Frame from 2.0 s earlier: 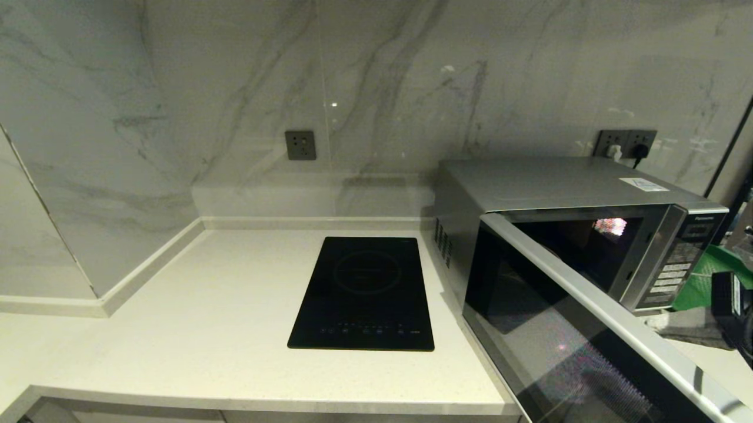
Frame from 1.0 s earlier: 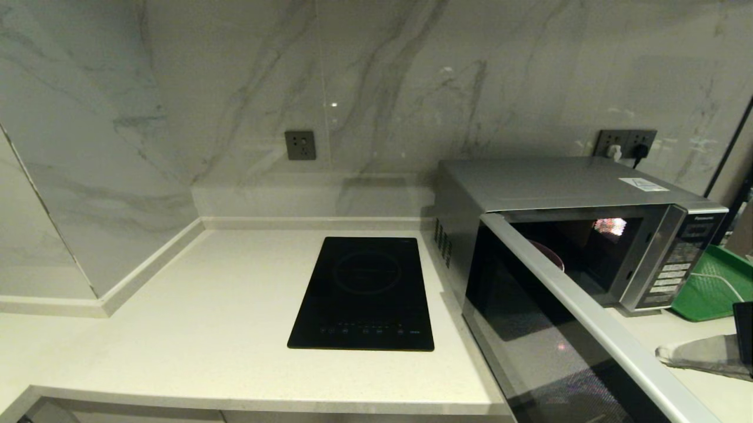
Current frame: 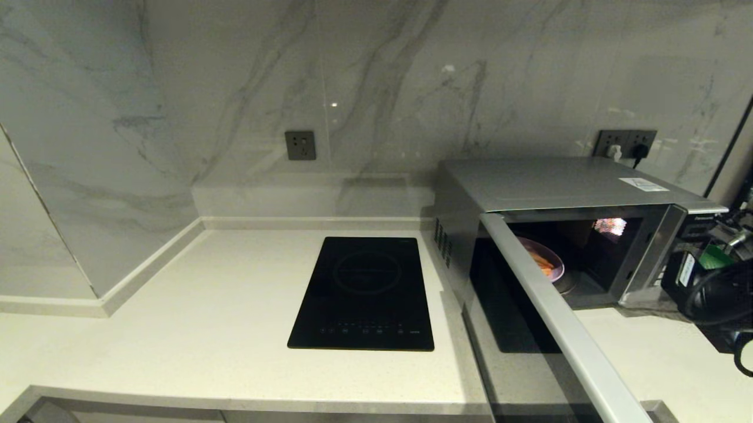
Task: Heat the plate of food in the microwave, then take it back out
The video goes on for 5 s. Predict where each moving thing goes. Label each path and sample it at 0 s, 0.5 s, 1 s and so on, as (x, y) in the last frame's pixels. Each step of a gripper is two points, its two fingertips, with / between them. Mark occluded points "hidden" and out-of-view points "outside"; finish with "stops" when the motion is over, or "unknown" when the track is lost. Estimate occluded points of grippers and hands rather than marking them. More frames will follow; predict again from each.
robot's right gripper: (626, 300)/(628, 301) (591, 263)/(611, 287) (569, 255)/(594, 289) (564, 260)/(585, 296) (558, 261)/(578, 297) (568, 262)/(600, 296) (548, 267)/(582, 297) (544, 272)/(578, 302) (551, 278)/(587, 308) (549, 271)/(584, 301) (548, 274)/(583, 303)

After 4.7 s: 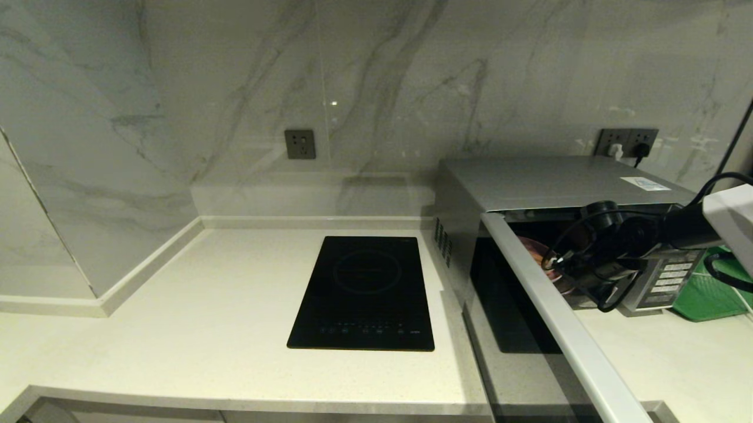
purple plate with fries: (526, 260) (528, 262) (531, 264) (535, 266) (541, 265) (556, 263) (606, 293) (703, 324) (725, 340) (721, 355) (717, 362)
robot's right gripper: (548, 271)/(583, 300) (549, 277)/(582, 305) (562, 289)/(571, 297) (567, 292)/(568, 293) (573, 289)/(574, 290) (596, 279)/(597, 280) (661, 318)/(663, 319) outside outside outside outside

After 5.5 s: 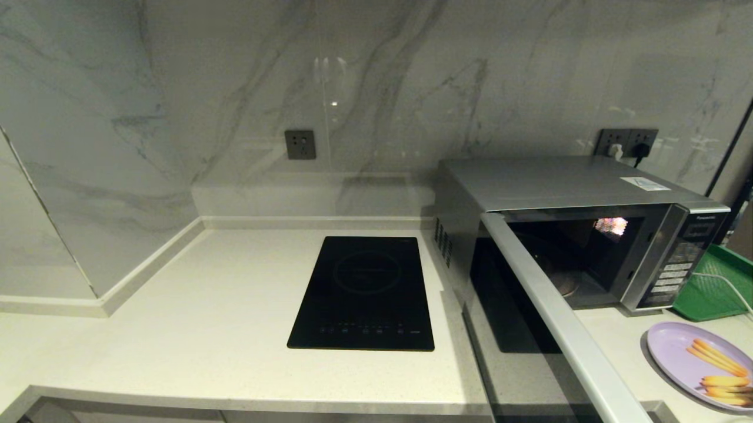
glass microwave door: (540, 342) (540, 342) (540, 342) (540, 342) (540, 342) (540, 342) (540, 342) (540, 342) (544, 342) (570, 344) (594, 340)
robot's right gripper: outside outside outside outside outside (707, 293)/(709, 294) (640, 345)/(641, 344) outside outside/(607, 422) outside (683, 340)/(685, 339)

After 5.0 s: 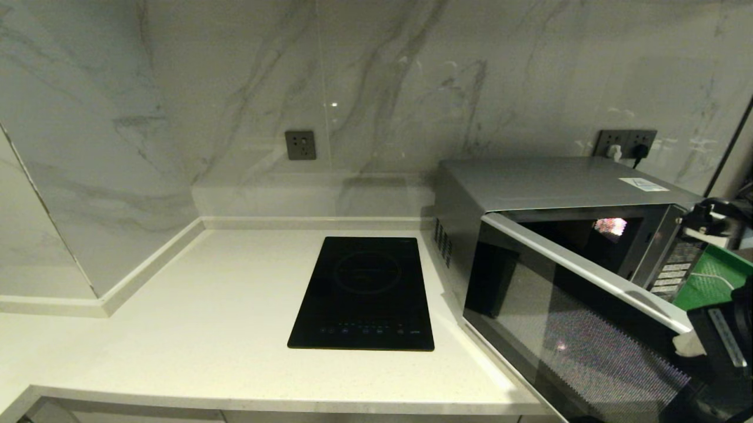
glass microwave door: (594, 340) (606, 315) (597, 288) (584, 273) (585, 272) (584, 271) (582, 269) (573, 265) stops
robot's right gripper: (683, 340)/(685, 339) (697, 333)/(699, 333) (692, 294)/(695, 294) (666, 263)/(668, 263) (667, 229)/(669, 230) (675, 225)/(677, 226) (669, 224)/(670, 224) (649, 213)/(650, 214) (658, 217)/(659, 218) (607, 264)/(609, 264) (545, 250)/(547, 250)

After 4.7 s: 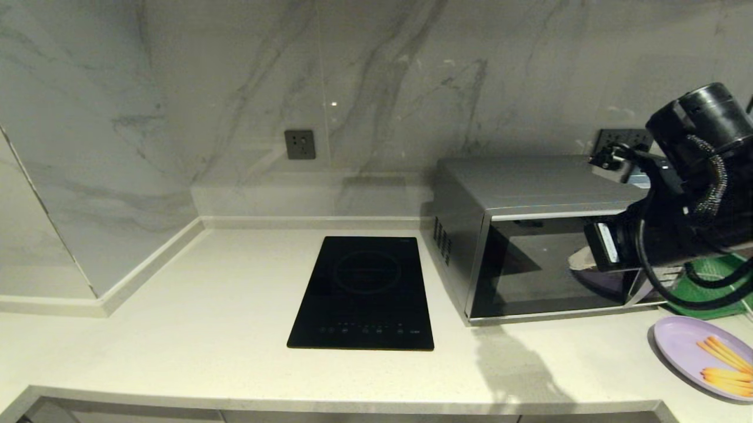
glass microwave door: (573, 264) (573, 264) (574, 264) (572, 262) (565, 258) stops
robot's right gripper: (574, 260)/(576, 260) (535, 246)/(536, 246) (516, 238)/(517, 238) (498, 234)/(499, 234) (486, 223)/(487, 223) (481, 212)/(482, 212) (507, 205)/(508, 205) (725, 190)/(727, 190) outside stops

